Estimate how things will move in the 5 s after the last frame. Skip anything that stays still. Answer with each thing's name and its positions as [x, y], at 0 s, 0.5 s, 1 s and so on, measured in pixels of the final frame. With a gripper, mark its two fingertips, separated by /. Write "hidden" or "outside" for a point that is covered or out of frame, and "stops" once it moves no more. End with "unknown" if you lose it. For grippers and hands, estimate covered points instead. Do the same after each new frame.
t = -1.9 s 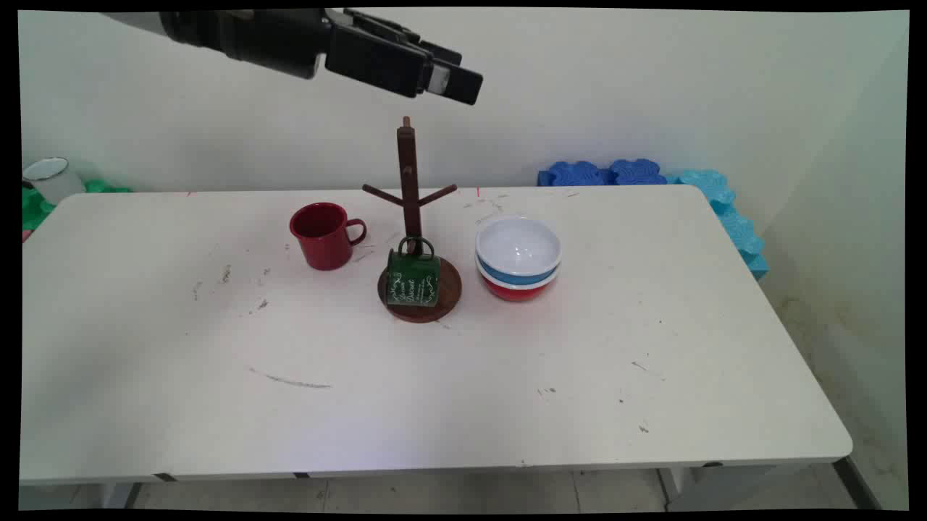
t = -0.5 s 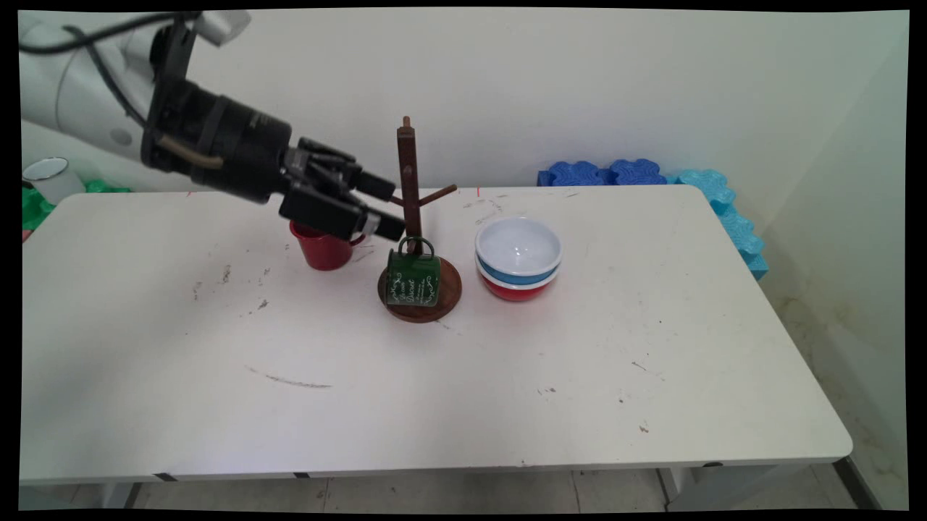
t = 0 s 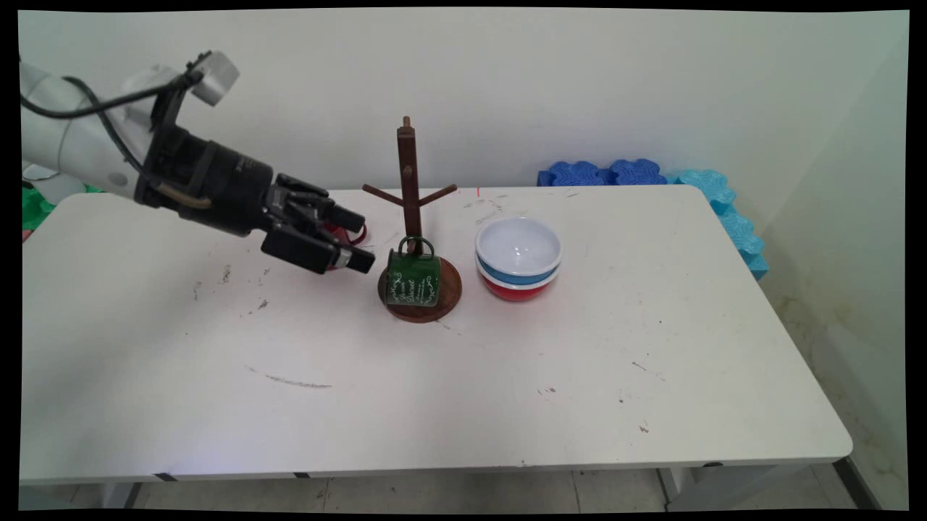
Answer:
black robot gripper: [371, 263]/[362, 224] [357, 281]/[347, 245] [365, 292]/[352, 256] [378, 302]/[363, 267] [395, 311]/[381, 276] [413, 318]/[399, 283] [427, 311]/[416, 285] [429, 303]/[422, 291] [426, 305]/[421, 294] [420, 304]/[416, 292] [414, 304]/[411, 293]

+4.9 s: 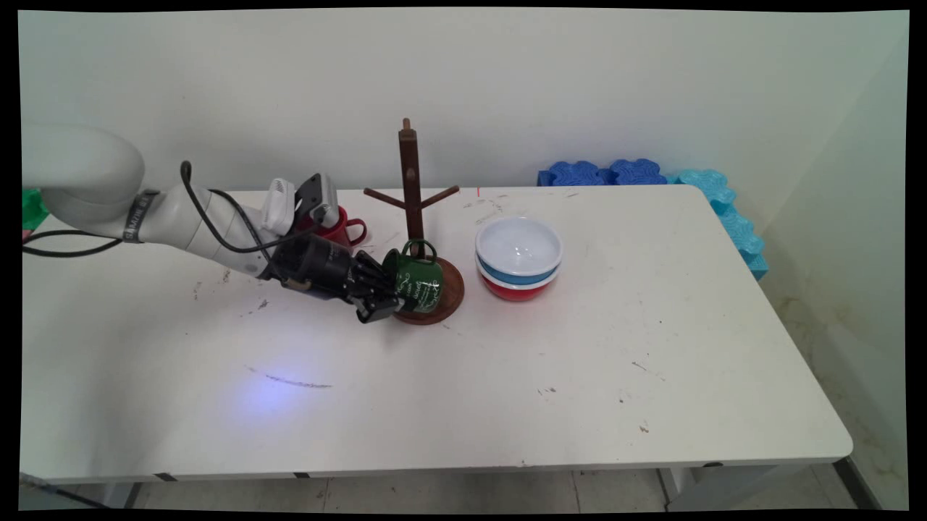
green mug with white lettering: [416, 279] [415, 281] [414, 282] [415, 285] [416, 289] [416, 291] [410, 295] [390, 298] [359, 295] [328, 291] [309, 287]
black robot gripper: [414, 304]/[411, 292] [412, 306]/[409, 294] [409, 308]/[408, 296] [407, 311]/[406, 300] [406, 315]/[404, 304] [406, 318]/[404, 307] [400, 326]/[398, 314] [375, 328]/[374, 317] [345, 324]/[343, 313] [312, 320]/[311, 310] [293, 314]/[293, 304]

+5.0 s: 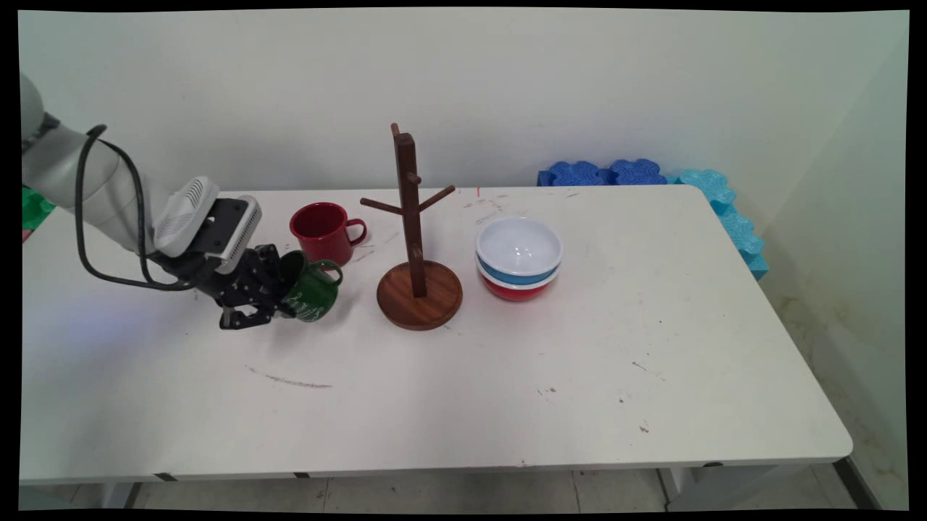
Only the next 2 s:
green mug with white lettering: [309, 287] [299, 282] [296, 284] [292, 288] [288, 294]
black robot gripper: [293, 314]/[293, 304] [284, 309]/[284, 298] [281, 310]/[281, 300] [274, 318]/[281, 296] [265, 333]/[284, 284]

